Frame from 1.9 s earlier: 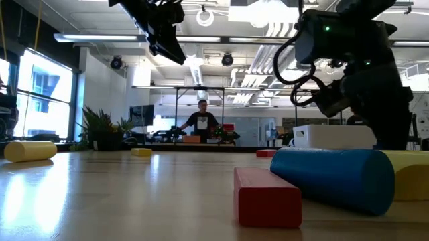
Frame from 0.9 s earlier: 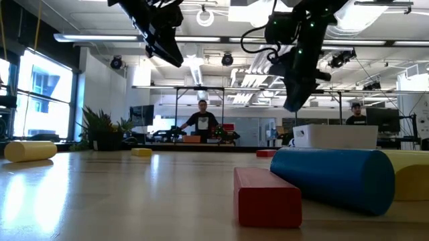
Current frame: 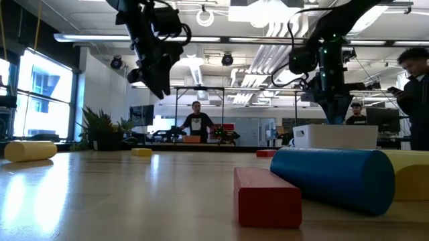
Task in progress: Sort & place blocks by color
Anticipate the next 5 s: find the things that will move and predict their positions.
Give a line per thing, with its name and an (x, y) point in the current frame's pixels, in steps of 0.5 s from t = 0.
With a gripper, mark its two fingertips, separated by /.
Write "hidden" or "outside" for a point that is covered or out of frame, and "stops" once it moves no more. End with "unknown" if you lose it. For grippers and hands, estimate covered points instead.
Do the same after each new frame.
yellow cylinder block: (31, 151) (31, 151) (31, 151) (31, 151) (31, 151) (30, 151) (28, 151) (36, 143) (54, 106) (30, 49) hidden
robot's left gripper: (161, 95)/(167, 92) (132, 111)/(139, 109) (117, 104)/(124, 104) (68, 110)/(78, 112) (41, 126)/(56, 128) (35, 136)/(50, 139) (30, 152)/(45, 157) (41, 152)/(47, 156) (61, 115)/(62, 114) (47, 73)/(43, 66) outside
robot's right gripper: (332, 123)/(338, 121) (327, 126)/(339, 123) (323, 126)/(334, 123) (320, 126)/(331, 123) (317, 125)/(327, 123) (317, 125)/(326, 122) (317, 126)/(326, 122) (316, 126)/(325, 123) (302, 112)/(311, 115) (267, 92)/(276, 100) (262, 87)/(270, 95)

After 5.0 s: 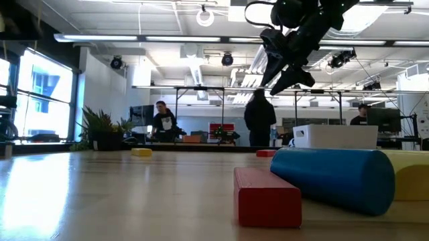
robot's left gripper: outside outside outside outside outside (110, 59)/(115, 46) (127, 66)/(135, 59) (130, 69)/(137, 63) stops
robot's right gripper: (262, 87)/(270, 95) (263, 87)/(270, 95) (263, 87)/(270, 95) (257, 83)/(261, 89) (247, 75)/(249, 78) (243, 72)/(246, 74) (256, 98)/(254, 97) (266, 125)/(256, 122) (269, 141)/(258, 138) (270, 151)/(260, 148) (272, 156)/(262, 154)

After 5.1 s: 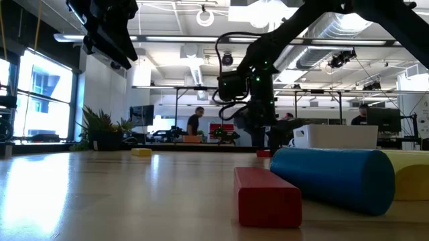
flat red block: (273, 153) (277, 153) (279, 118) (307, 73) (378, 36) hidden hidden hidden hidden hidden hidden
robot's left gripper: (131, 68)/(136, 64) (131, 68)/(137, 64) (134, 66)/(140, 64) (147, 59)/(153, 59) (163, 47)/(169, 44) stops
robot's right gripper: (274, 158)/(263, 156) (273, 155)/(269, 153) (269, 121)/(269, 120) (278, 71)/(282, 73) (355, 42)/(355, 47) outside outside outside outside outside (420, 36)/(421, 40)

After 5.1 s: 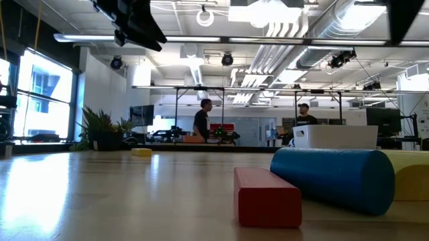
robot's right gripper: (401, 42)/(400, 45) (346, 61)/(343, 60) (353, 79)/(347, 76) (403, 96)/(388, 95) outside/(415, 123) outside/(428, 128) outside outside outside (419, 164)/(406, 161) (297, 119)/(296, 117)

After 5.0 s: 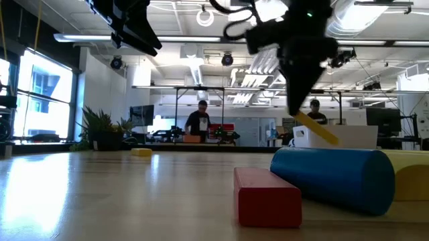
long flat yellow block: (313, 126) (251, 88) (215, 41) (186, 12) hidden hidden hidden hidden hidden hidden hidden
robot's left gripper: (156, 54)/(161, 50) (157, 54)/(161, 47) (162, 39)/(160, 23) (163, 8)/outside outside outside outside outside outside (42, 1)/outside outside
robot's right gripper: (297, 119)/(296, 117) (237, 75)/(240, 76) (205, 24)/(208, 28) outside outside outside outside outside outside outside outside/(176, 9)

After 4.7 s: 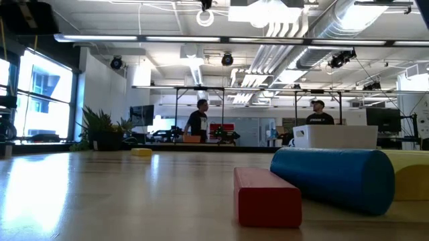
robot's left gripper: outside outside outside outside outside (102, 63)/(102, 56) (132, 57)/(134, 51) (135, 60)/(137, 56) (140, 59)/(141, 56) stops
robot's right gripper: outside (176, 6)/(181, 17) (180, 11)/(184, 22) (185, 17)/(190, 29) (203, 24)/(209, 39) (228, 21)/(239, 38) (246, 17)/(265, 33) (261, 30)/(288, 46) (270, 85)/(301, 98) (278, 139)/(311, 145) (302, 187)/(324, 184)

